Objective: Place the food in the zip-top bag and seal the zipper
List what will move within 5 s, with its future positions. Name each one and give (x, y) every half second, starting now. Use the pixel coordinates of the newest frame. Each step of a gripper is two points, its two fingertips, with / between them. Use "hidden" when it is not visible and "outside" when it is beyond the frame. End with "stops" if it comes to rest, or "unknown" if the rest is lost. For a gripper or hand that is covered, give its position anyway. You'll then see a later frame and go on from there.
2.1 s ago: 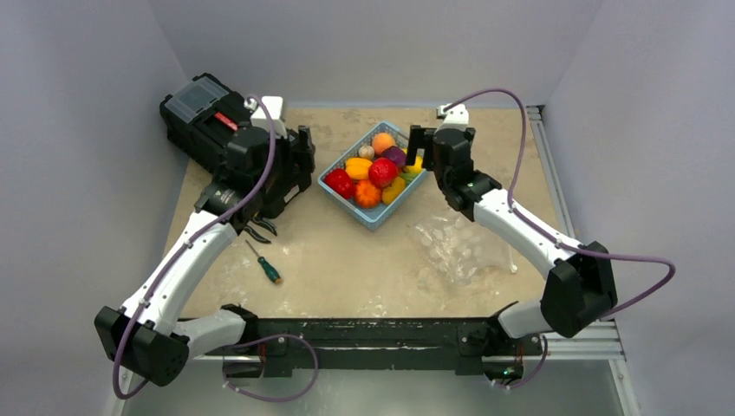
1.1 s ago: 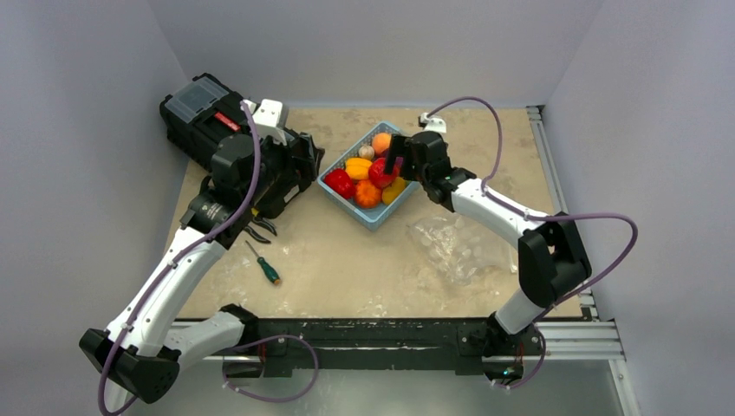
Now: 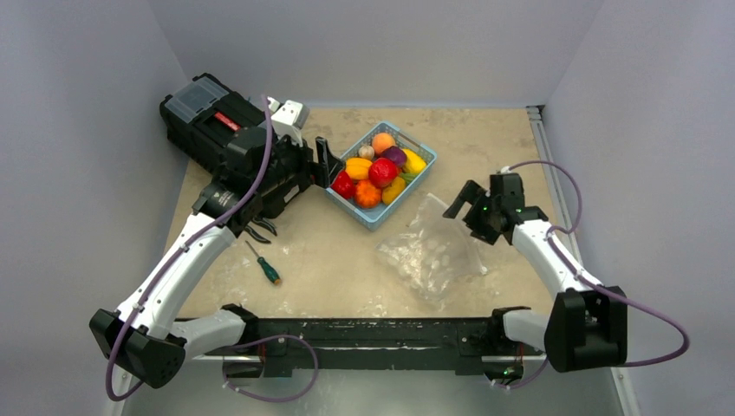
clear zip-top bag: (432, 251) (401, 264) (395, 267) (383, 268) (383, 269) (378, 267) (371, 264) (367, 263) (362, 263) (339, 256) (332, 211)
robot's left gripper: (314, 152)/(343, 162) (317, 152)/(346, 162) (319, 156)/(347, 165) (320, 157)/(347, 166) (322, 156)/(349, 166) (324, 158)/(350, 167) (325, 157)/(351, 166) (327, 158)/(353, 167) (333, 163)/(358, 172) (320, 156)/(344, 170) (333, 159)/(353, 175)
robot's right gripper: (444, 215)/(468, 233) (394, 248)/(420, 257) (434, 262)/(462, 283) (413, 259)/(431, 280) (414, 277)/(436, 301) (407, 267)/(423, 295) (382, 264)/(404, 274) (406, 233)/(427, 238) (396, 251)/(403, 252) (360, 221)/(360, 221) (367, 180)/(367, 180)

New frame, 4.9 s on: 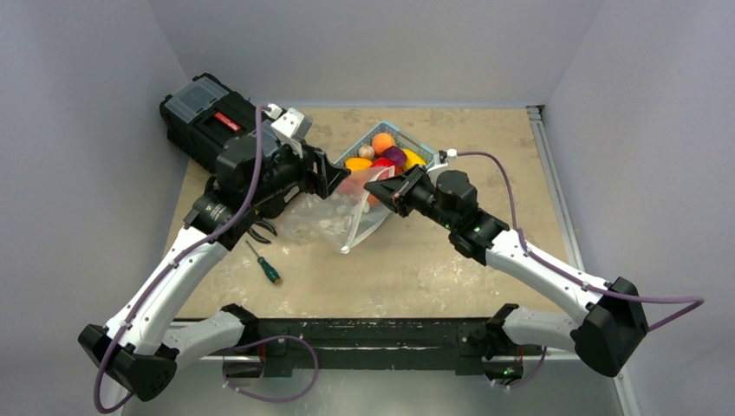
clear zip-top bag: (333, 213) (329, 199) (337, 201) (342, 200) (343, 195) (347, 191) (347, 191) (346, 193) (345, 190) (341, 196) (338, 207)
robot's left gripper: (326, 154)/(348, 169) (341, 162)/(361, 183) (342, 166)/(359, 183) (348, 174)/(360, 187) (349, 178)/(349, 178) (348, 175)/(348, 175) (349, 178)/(349, 178) (350, 179)/(350, 179) (350, 179)/(350, 179) (345, 175)/(352, 180) (334, 168)/(356, 185)
robot's right gripper: (366, 186)/(366, 186) (365, 169)/(365, 169) (361, 169)/(361, 169) (358, 171)/(358, 171) (355, 163)/(360, 171) (381, 175)/(399, 182) (381, 186)/(393, 188) (371, 193)/(377, 194) (370, 180)/(372, 181) (370, 184)/(370, 184) (367, 192)/(367, 192)

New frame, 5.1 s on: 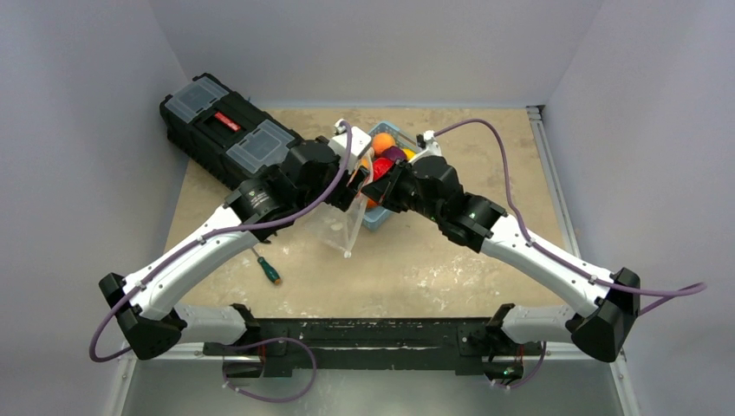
clear zip-top bag: (338, 209) (326, 211) (302, 226) (304, 229) (303, 230) (299, 228) (299, 228) (299, 228) (300, 229) stops
red apple: (384, 172) (384, 172) hidden hidden (384, 172) (384, 172) (384, 172) (384, 172) (370, 183) (353, 198) (335, 213)
robot's left gripper: (333, 169)/(355, 185) (328, 172)/(330, 174) (306, 198)/(306, 198) (325, 204)/(325, 204) (315, 204)/(315, 204) (314, 205)/(314, 205) (314, 205)/(314, 205) (314, 205)/(314, 205) (316, 206)/(316, 206) (318, 207)/(318, 207) (312, 207)/(312, 207)
robot's right gripper: (363, 188)/(363, 188) (355, 185)/(355, 185) (328, 200)/(328, 200) (352, 195)/(361, 195) (364, 157)/(393, 157) (369, 176)/(400, 172) (372, 173)/(397, 168) (367, 174)/(391, 169) (362, 183)/(385, 178) (334, 212)/(345, 202) (320, 215)/(335, 208)

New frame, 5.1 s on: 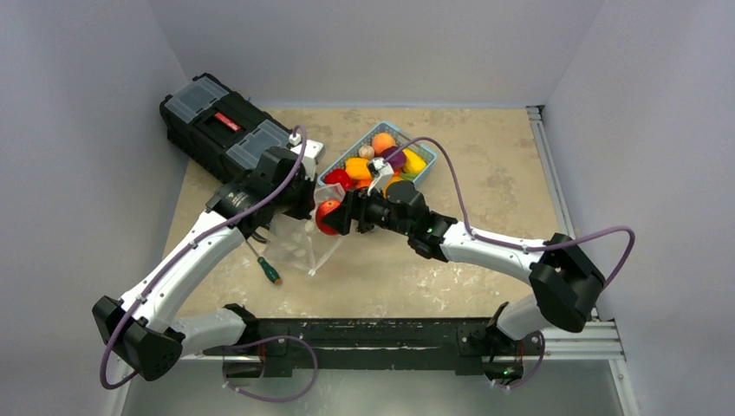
red apple: (330, 217) (333, 219) (318, 225) (295, 220) stops
red bell pepper: (339, 182) (339, 182) (339, 182) (339, 182) (339, 182) (339, 182) (339, 182) (340, 183) (349, 182) (347, 193) (326, 216)
robot's left gripper: (314, 206)/(314, 206) (320, 208)/(320, 208) (314, 210)/(314, 210) (309, 208)/(309, 208) (298, 208)/(298, 208) stops
robot's right gripper: (323, 220)/(340, 214) (324, 222)/(343, 216) (317, 220)/(341, 212) (318, 217)/(343, 208) (358, 158)/(384, 158) (341, 174)/(364, 174) (332, 181)/(354, 179) (330, 185)/(345, 183) (341, 175)/(355, 173) (374, 198)/(388, 196) (325, 221)/(338, 211)

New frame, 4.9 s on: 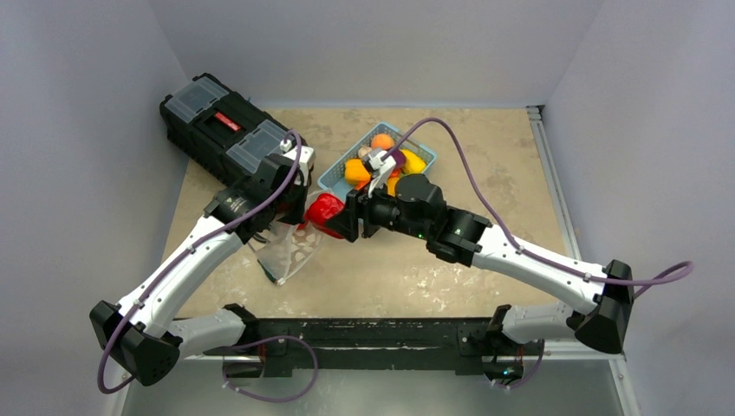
red bell pepper: (326, 214) (319, 229) (305, 237) stops
small orange pumpkin: (369, 197) hidden hidden (367, 198) (367, 198) (368, 199) (369, 200) (371, 196) (364, 194) (347, 205) (327, 227)
robot's right gripper: (328, 220)/(340, 210) (321, 229)/(335, 223) (311, 223)/(336, 212) (324, 206)/(351, 197) (365, 181)/(398, 182) (347, 183)/(377, 179) (353, 196)/(379, 190) (356, 185)/(382, 179) (360, 201)/(385, 196) (318, 219)/(336, 202) (310, 225)/(330, 209)

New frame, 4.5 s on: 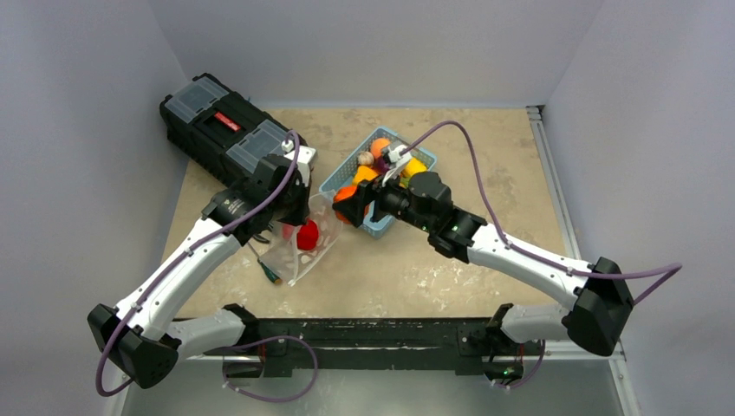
small orange pumpkin: (348, 203) (328, 226) (314, 243) stops
purple onion: (388, 164) (388, 164) (389, 164) (389, 164) (389, 164) (389, 164) hidden hidden (357, 190) (344, 219) (334, 229)
robot's right gripper: (335, 204)/(355, 191) (309, 223)/(328, 207) (309, 225)/(333, 207) (322, 209)/(348, 193) (363, 175)/(397, 169) (374, 153)/(406, 152) (371, 163)/(401, 163) (375, 163)/(395, 163) (379, 167)/(401, 166) (341, 224)/(358, 211) (320, 235)/(344, 217)

